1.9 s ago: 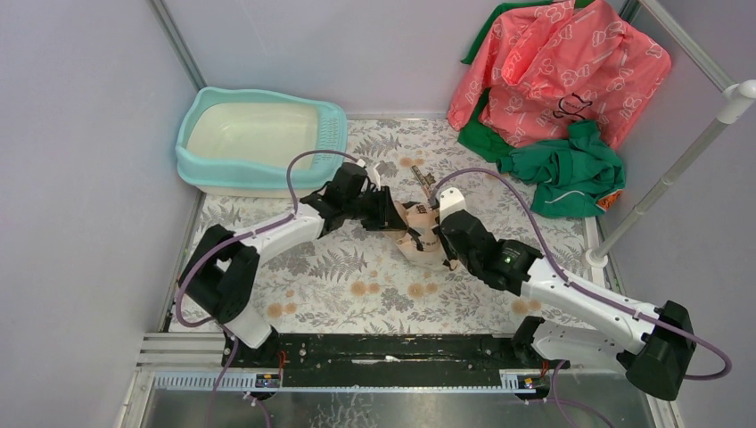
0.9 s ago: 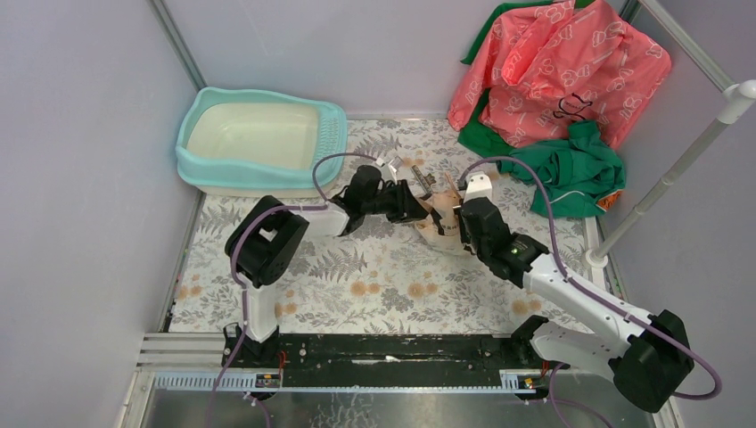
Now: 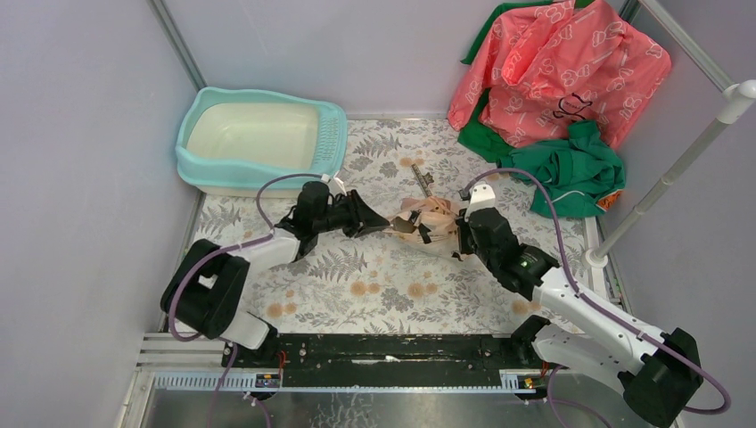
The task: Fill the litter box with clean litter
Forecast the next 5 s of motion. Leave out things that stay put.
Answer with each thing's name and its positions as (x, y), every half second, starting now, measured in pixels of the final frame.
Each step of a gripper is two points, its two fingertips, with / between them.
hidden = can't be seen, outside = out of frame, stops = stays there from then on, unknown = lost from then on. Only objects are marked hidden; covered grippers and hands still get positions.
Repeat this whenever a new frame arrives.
peach printed litter bag: (429, 225) (420, 230) (408, 234) (410, 240) (408, 247) (411, 244) (424, 234) (436, 224) (439, 223) (435, 229) (434, 229)
grey metal scoop: (399, 225) (390, 229) (376, 235) (368, 245) (366, 250) (372, 248) hidden hidden hidden (396, 231) (381, 241)
robot's left gripper: (385, 223)/(387, 220) (374, 227)/(378, 224) (363, 232)/(367, 230) (350, 253)/(353, 251) (348, 264)/(350, 261) (366, 251)/(367, 248) (400, 232)/(402, 230) (425, 212)/(427, 211) (404, 219)/(407, 217) (380, 235)/(382, 233) (360, 246)/(362, 243)
robot's right gripper: (461, 228)/(461, 228) (452, 235)/(452, 235) (428, 268)/(449, 253) (430, 261)/(454, 246) (431, 259)/(455, 244) (443, 243)/(473, 233) (454, 228)/(484, 225) (459, 224)/(489, 222) (455, 226)/(484, 224) stops

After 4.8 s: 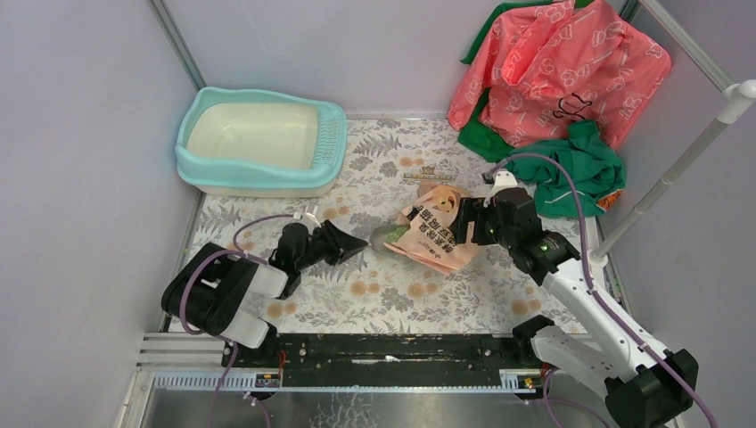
grey metal scoop: (384, 239) (375, 246) (371, 240) (353, 208) (334, 176) (310, 150) (282, 130) (273, 133) (255, 146) (243, 124) hidden
green litter pellets: (395, 234) (388, 242) (384, 235) (365, 203) (345, 171) (319, 146) (289, 127) (290, 136) (289, 148) stops
robot's left gripper: (364, 243)/(366, 240) (352, 252)/(353, 249) (346, 247)/(346, 244) (336, 234)/(336, 231) (316, 192)/(317, 189) (281, 149)/(282, 145) (262, 140)/(264, 136) (257, 137)/(260, 133) (236, 141)/(241, 137) (244, 129)/(250, 127) (244, 129)/(250, 127)
robot's right gripper: (452, 227)/(479, 224) (450, 227)/(478, 225) (449, 228)/(476, 225) (449, 228)/(476, 225) (447, 229)/(474, 226) (443, 235)/(469, 231) (439, 238)/(464, 234) (437, 240)/(461, 236) stops

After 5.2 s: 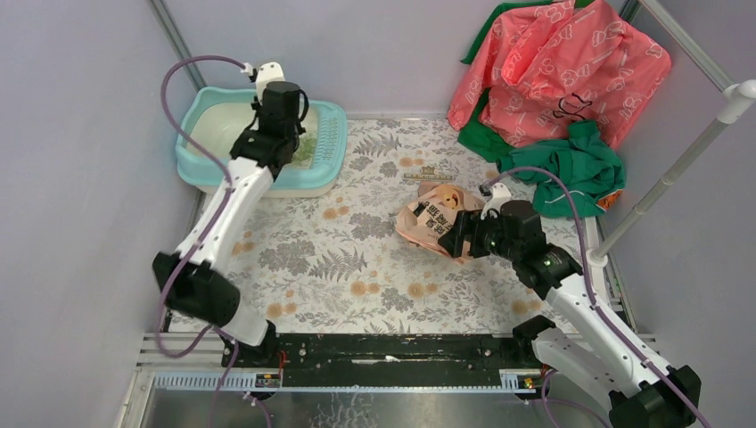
grey metal scoop: hidden hidden (377, 219) (385, 221) (394, 220) (404, 216) (413, 215) hidden hidden (405, 226) (393, 236)
robot's left gripper: (276, 121)/(283, 119) (327, 214)/(332, 212) (348, 221)/(352, 219) (360, 222)/(363, 219) (373, 222)/(377, 220) (386, 215)/(390, 212) (408, 218)/(412, 215) (418, 215)/(422, 213) (407, 221)/(410, 220) (390, 227)/(392, 225) (372, 243)/(374, 240)
robot's right gripper: (439, 240)/(463, 236) (443, 232)/(469, 228) (446, 230)/(473, 227) (469, 192)/(499, 201) (483, 192)/(511, 207) (482, 193)/(509, 208) (480, 195)/(506, 211) stops

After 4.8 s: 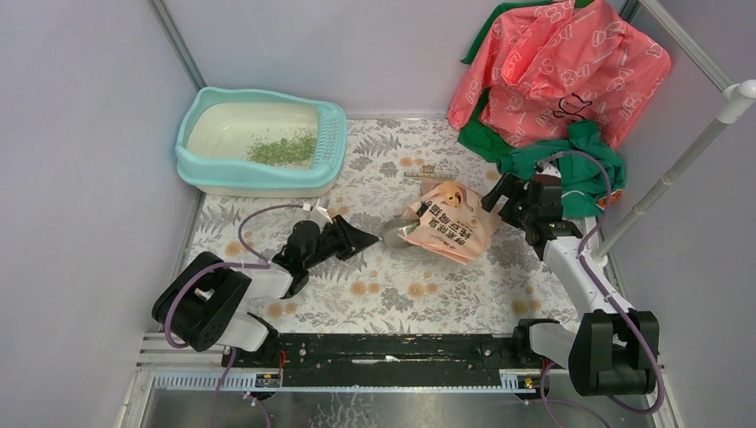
grey metal scoop: (397, 233) (386, 241) (379, 228) (372, 215) (330, 167) (282, 118) (246, 136) (244, 135) hidden hidden (389, 218)
robot's left gripper: (376, 239)/(378, 236) (363, 248)/(365, 245) (361, 247)/(362, 245) (344, 229)/(344, 226) (312, 194)/(311, 191) (258, 130)/(260, 126) (232, 146)/(236, 142) (252, 138)/(258, 136) (269, 135)/(275, 135) (322, 168)/(328, 167) (359, 220)/(363, 218)
robot's right gripper: (483, 200)/(510, 214) (482, 200)/(509, 213) (482, 201)/(509, 214) (480, 201)/(507, 214) (478, 204)/(504, 217) (475, 206)/(501, 218) stops

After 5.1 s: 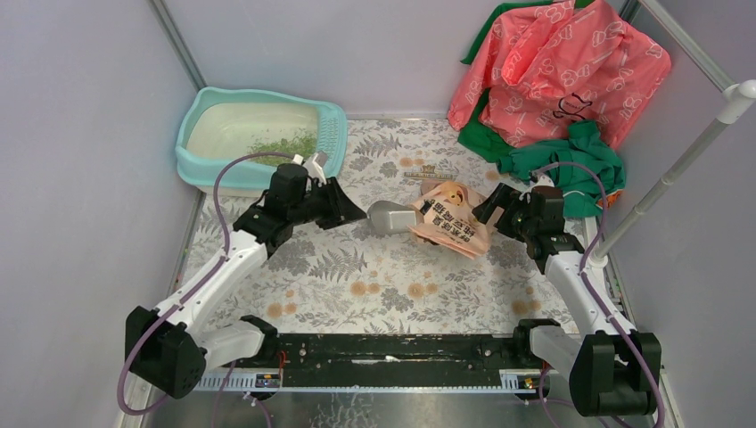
grey metal scoop: (389, 218) (390, 216) (405, 216) hidden hidden hidden hidden hidden hidden (411, 222) (409, 223)
robot's left gripper: (362, 216)/(366, 214) (364, 214)/(368, 212) (386, 219)/(391, 217) (408, 208)/(413, 207) (414, 212)/(419, 211) (423, 213)/(427, 211) (428, 215)/(431, 213) (426, 218)/(429, 216) (415, 222)/(417, 220) (391, 227)/(392, 225) (388, 230)/(389, 227)

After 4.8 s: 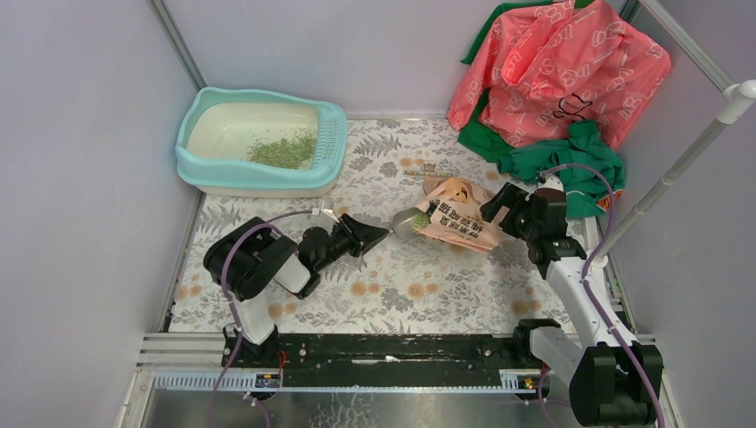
grey metal scoop: (408, 223) (411, 223) (401, 236) (385, 227) (362, 194) (313, 150) (264, 132) (243, 132) (238, 130) (277, 118) (328, 140)
robot's left gripper: (385, 229)/(386, 227) (395, 228)/(396, 225) (375, 245)/(375, 242) (358, 240)/(358, 237) (336, 216)/(336, 213) (282, 162)/(282, 158) (245, 145)/(248, 141) (242, 146)/(246, 142) (254, 142)/(259, 140) (284, 130)/(290, 130) (313, 137)/(321, 135)

